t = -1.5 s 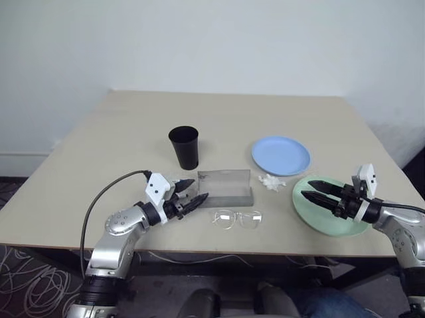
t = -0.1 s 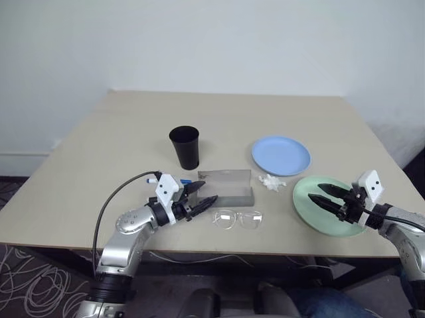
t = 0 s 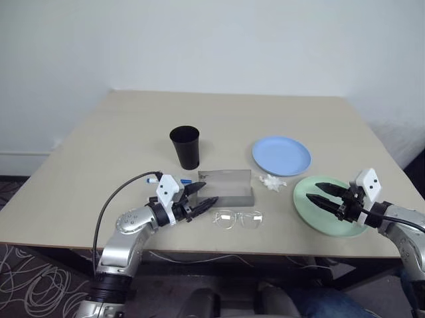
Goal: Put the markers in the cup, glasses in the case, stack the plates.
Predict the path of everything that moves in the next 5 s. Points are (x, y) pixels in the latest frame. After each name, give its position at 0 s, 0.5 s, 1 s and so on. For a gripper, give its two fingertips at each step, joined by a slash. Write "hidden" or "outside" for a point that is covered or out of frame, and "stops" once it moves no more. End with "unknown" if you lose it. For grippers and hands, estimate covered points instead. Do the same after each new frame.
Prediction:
green plate: (331, 206) (332, 204) (334, 203) (333, 192) (346, 183) (351, 158) (301, 151) (282, 151) stops
left gripper: (206, 183)/(218, 197) (217, 183)/(229, 199) (229, 184)/(239, 201) (238, 184)/(248, 203) (238, 184)/(248, 203) (238, 184)/(248, 203) (237, 181)/(247, 199) (231, 178)/(241, 196) (218, 172)/(228, 188) (216, 173)/(226, 190) (218, 176)/(228, 193)
right gripper: (315, 184)/(305, 195) (312, 190)/(305, 199) (309, 195)/(304, 203) (306, 196)/(304, 201) (317, 186)/(315, 191) (321, 166)/(319, 171) (285, 154)/(281, 162) (274, 153)/(267, 168) (277, 166)/(271, 184) (269, 172)/(261, 187) (271, 173)/(264, 182)

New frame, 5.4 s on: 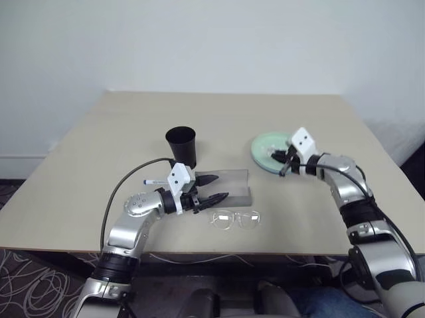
crumpled white tissue: (274, 152) (273, 153) (269, 160) stops
clear eyeglasses: (237, 219) (235, 219) (234, 219) (234, 219) (234, 219) (234, 219) (235, 218) (237, 219) (239, 218) (237, 197) (227, 178)
left gripper: (219, 177)/(229, 193) (220, 177)/(230, 193) (222, 181)/(229, 198) (227, 190)/(228, 209) (235, 199)/(232, 220) (239, 205)/(234, 224) (241, 207)/(237, 223) (241, 210)/(238, 219) (241, 211)/(240, 216) (238, 191)/(237, 195) (227, 172)/(227, 176)
right gripper: (274, 152)/(271, 156) (283, 147)/(270, 157) (286, 153)/(270, 168) (281, 180)/(270, 198) (277, 192)/(265, 210) (277, 194)/(265, 213) (275, 197)/(265, 218) (273, 198)/(263, 219) (272, 196)/(262, 217) (278, 188)/(268, 208) (280, 185)/(270, 206)

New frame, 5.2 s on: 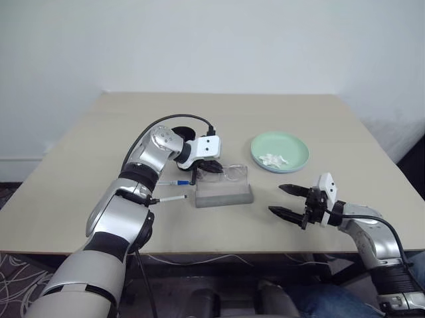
clear eyeglasses: (222, 174) (225, 178) (228, 172) (231, 168) (229, 179) (226, 188) (225, 192) (225, 194) stops
left gripper: (222, 168)/(222, 172) (226, 177)/(226, 181) (228, 172)/(228, 176) (232, 166)/(231, 170) (230, 177)/(229, 181) (226, 186)/(226, 190) (226, 186)/(225, 194) (228, 182)/(226, 196) (231, 170)/(231, 184) (228, 156)/(228, 161) (222, 167)/(222, 170)
right gripper: (278, 186)/(268, 207) (276, 189)/(265, 209) (274, 189)/(264, 210) (274, 190)/(264, 211) (274, 191)/(263, 211) (273, 190)/(262, 210) (272, 189)/(261, 209) stops

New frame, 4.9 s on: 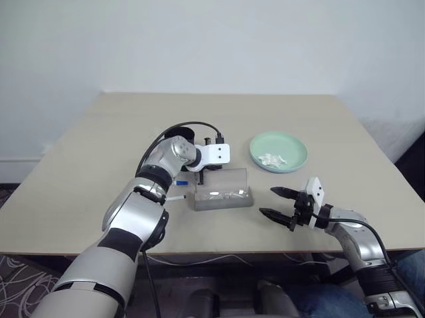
gray glasses case: (223, 189) (223, 194) (224, 198) stops
black-capped marker: (165, 199) (165, 199) (165, 199) (165, 199) (165, 196) (166, 191) (166, 188) (166, 187) (166, 187) (166, 187) (165, 193)
left gripper: (222, 164)/(222, 168) (221, 178)/(221, 182) (221, 192)/(221, 196) (182, 189)/(182, 201) (172, 193)/(171, 210) (171, 197)/(170, 212) (171, 198)/(171, 208) (164, 180)/(164, 197) (169, 180)/(169, 197) (171, 185)/(171, 203) (171, 190)/(170, 201)
right gripper: (270, 189)/(259, 209) (270, 187)/(258, 207) (269, 186)/(258, 205) (266, 185)/(255, 204) (264, 185)/(254, 205) (264, 183)/(253, 203) (262, 178)/(252, 199) (258, 179)/(248, 199) (255, 178)/(246, 199) (256, 184)/(248, 204) (256, 184)/(248, 204)

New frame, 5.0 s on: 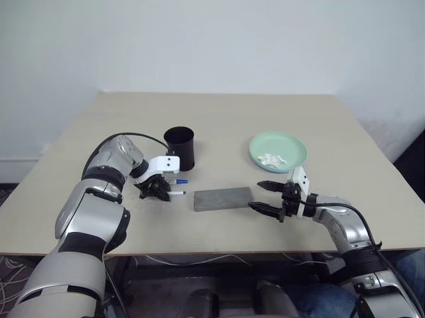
black-capped marker: (165, 193) (165, 199) (190, 142) (189, 119) (182, 116) (179, 116) hidden hidden hidden hidden hidden
left gripper: (171, 190)/(170, 201) (170, 195)/(170, 201) (193, 137)/(195, 142) (190, 113)/(194, 117) (181, 110)/(186, 112) (176, 108)/(186, 112) (177, 110)/(190, 122) (177, 130)/(182, 149) (165, 166)/(164, 190) (165, 174)/(166, 196) (165, 181)/(166, 196)
right gripper: (256, 184)/(248, 204) (257, 182)/(247, 203) (259, 181)/(250, 202) (260, 180)/(251, 201) (262, 180)/(251, 201) (262, 180)/(252, 201) (262, 180)/(251, 201) (261, 179)/(251, 200) (260, 178)/(250, 198) (265, 183)/(253, 203) (267, 183)/(255, 203)

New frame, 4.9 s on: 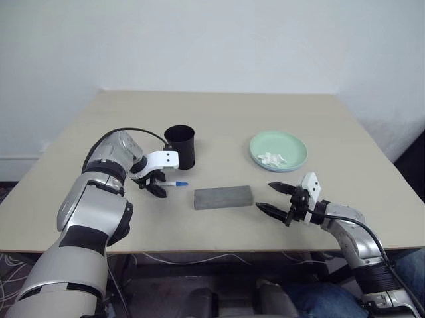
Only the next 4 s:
blue-capped marker: (165, 184) (164, 190) (192, 140) (180, 98) (178, 101) (183, 138) (184, 146) stops
left gripper: (165, 180)/(166, 197) (163, 187)/(164, 193) (192, 137)/(195, 142) (178, 96)/(185, 100) (175, 99)/(182, 101) (174, 105)/(192, 113) (171, 98)/(191, 106) (167, 134)/(186, 149) (169, 163)/(187, 176)
right gripper: (268, 184)/(255, 203) (266, 182)/(253, 201) (263, 182)/(252, 203) (261, 177)/(250, 197) (261, 161)/(250, 183) (261, 156)/(249, 178) (260, 155)/(248, 178) (270, 163)/(256, 182) (291, 175)/(277, 191)

